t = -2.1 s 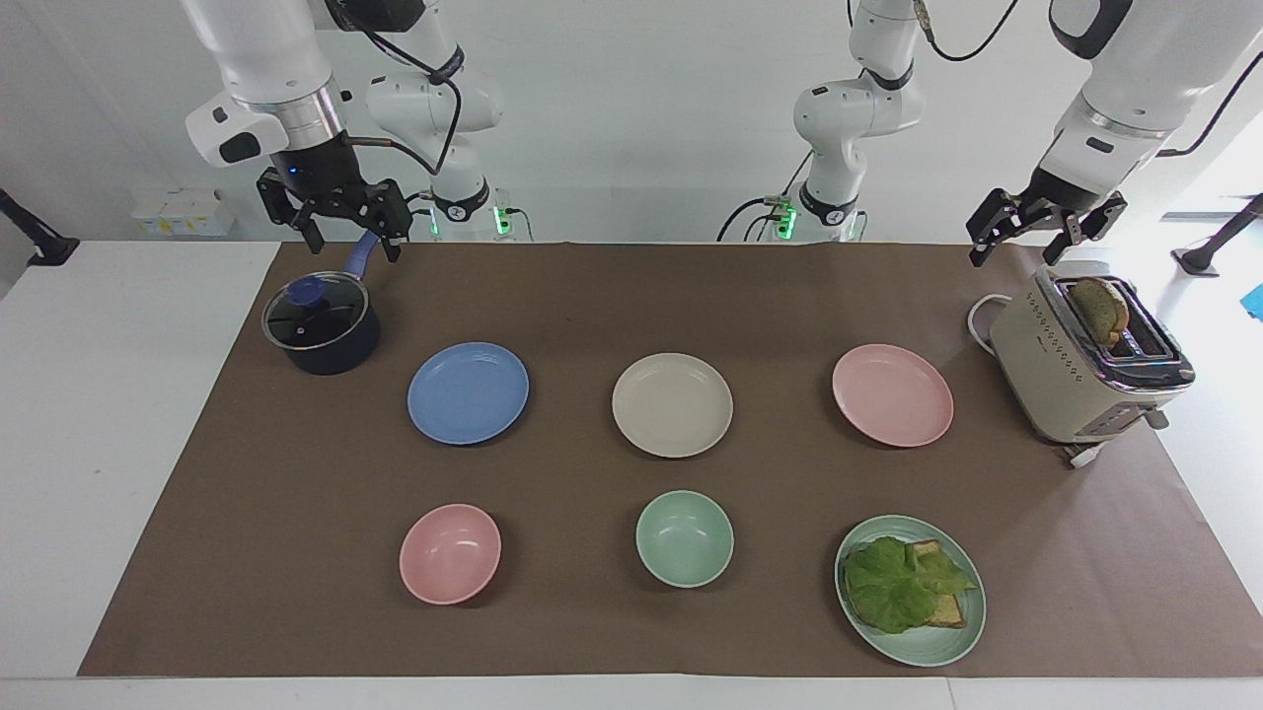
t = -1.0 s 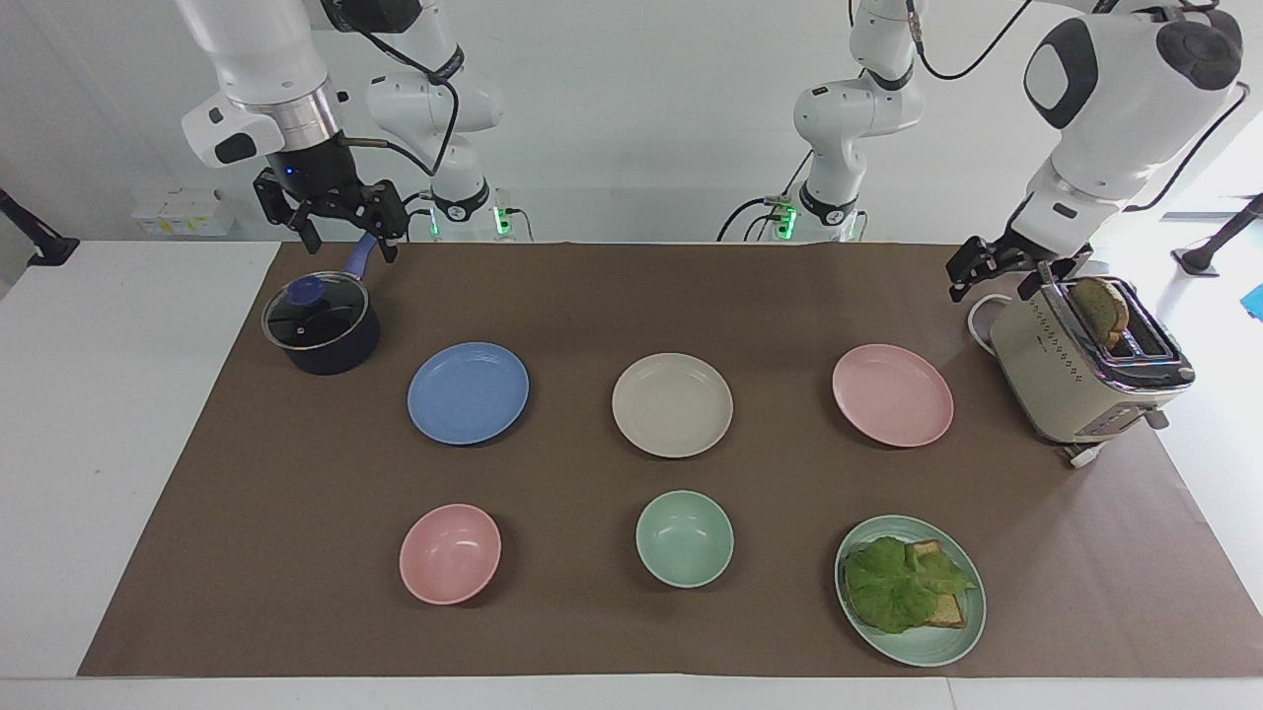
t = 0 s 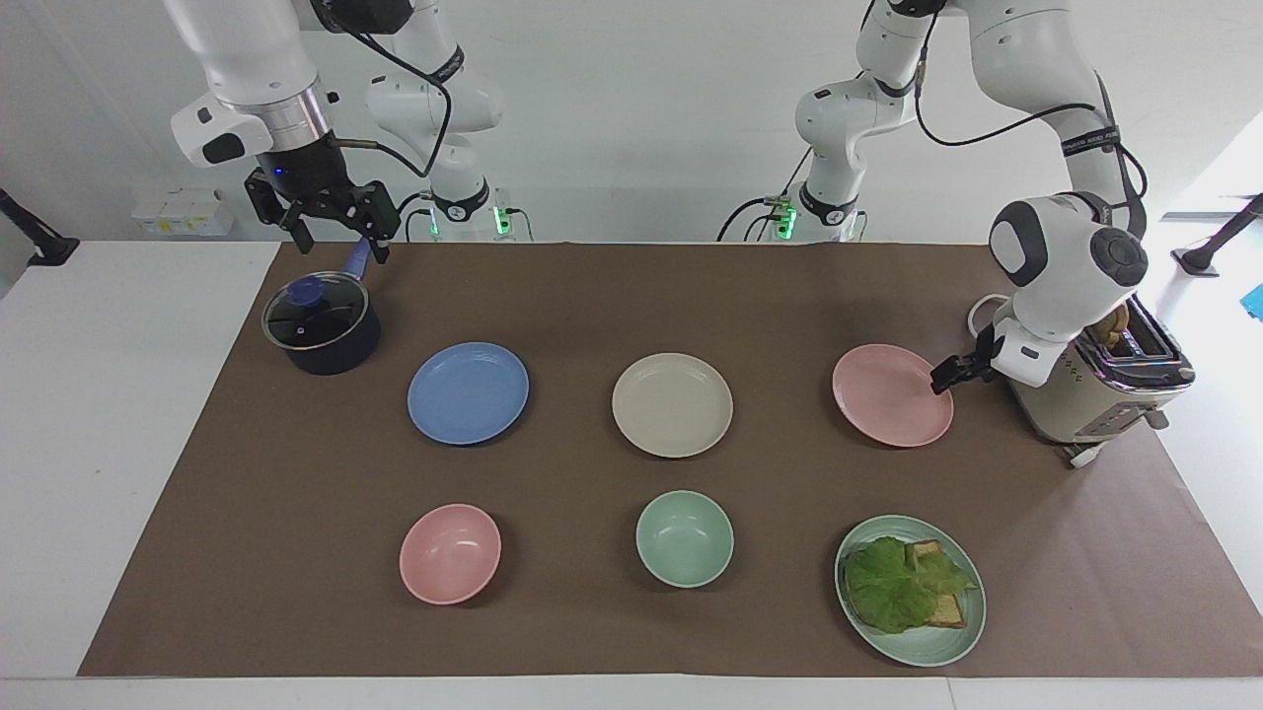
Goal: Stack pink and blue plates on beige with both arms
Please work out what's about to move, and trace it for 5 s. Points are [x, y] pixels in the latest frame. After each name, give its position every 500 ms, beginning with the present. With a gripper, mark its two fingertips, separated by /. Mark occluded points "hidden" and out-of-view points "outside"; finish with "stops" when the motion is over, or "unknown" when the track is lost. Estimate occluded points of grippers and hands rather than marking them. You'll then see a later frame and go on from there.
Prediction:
pink plate: [892, 394] [892, 394] [890, 394] [877, 384] [818, 369] [719, 363] [687, 383] [673, 404] stops
robot's left gripper: [940, 390]/[985, 378] [924, 386]/[961, 366] [932, 377]/[938, 374] [933, 360]/[935, 360] [870, 345]/[872, 344] [757, 336]/[759, 335] [740, 358]/[749, 355] [736, 362]/[780, 349] [874, 341]/[928, 333] [926, 273]/[992, 274] [947, 259]/[1014, 259]
robot's right gripper: [310, 248]/[380, 258] [310, 248]/[380, 258] [310, 248]/[380, 258] [310, 248]/[380, 258] [310, 248]/[380, 258] [310, 248]/[380, 258] [310, 248]/[380, 258] [309, 248]/[379, 258] [307, 271]/[376, 279] [335, 336]/[395, 342] [367, 393]/[421, 396]

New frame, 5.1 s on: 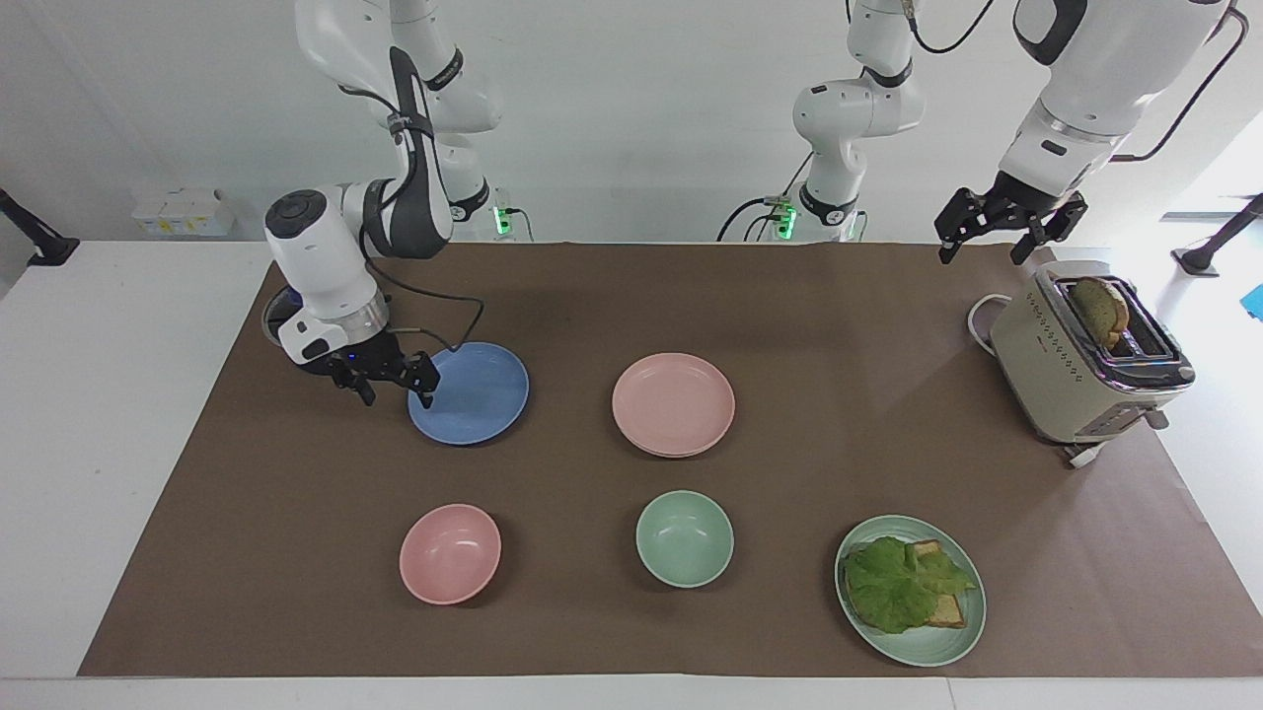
blue plate: [468, 392] [468, 392] [471, 394] [475, 395] [508, 393] [594, 384] [658, 382] [672, 397] stops
robot's right gripper: [373, 403]/[426, 405] [399, 415]/[445, 412] [414, 405]/[433, 403] [417, 398]/[421, 398] [455, 393]/[458, 392] [557, 369]/[559, 369] [603, 387]/[606, 386] [615, 396]/[618, 395] [614, 397]/[617, 397] [619, 393]/[622, 393] [604, 392]/[640, 388]

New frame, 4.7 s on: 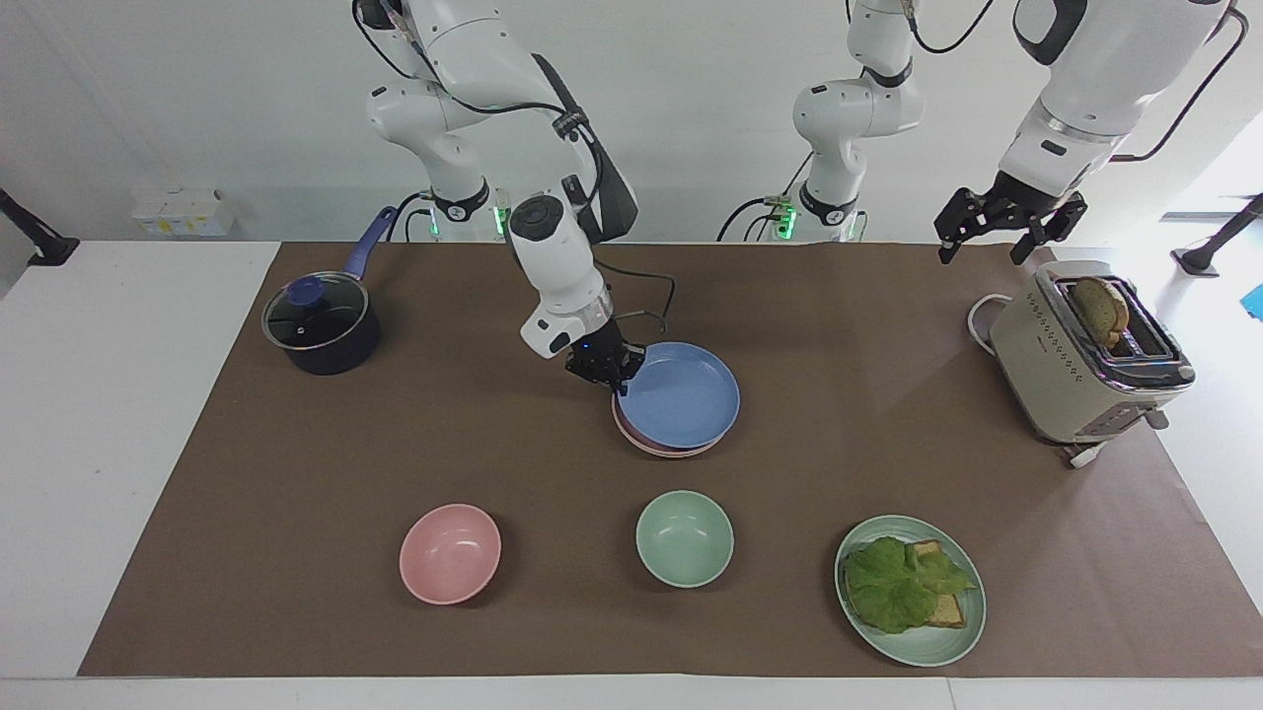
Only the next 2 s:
robot's right gripper: [615, 393]/[627, 392] [594, 388]/[644, 382] [461, 359]/[518, 361] [345, 284]/[411, 289] [304, 247]/[376, 255]

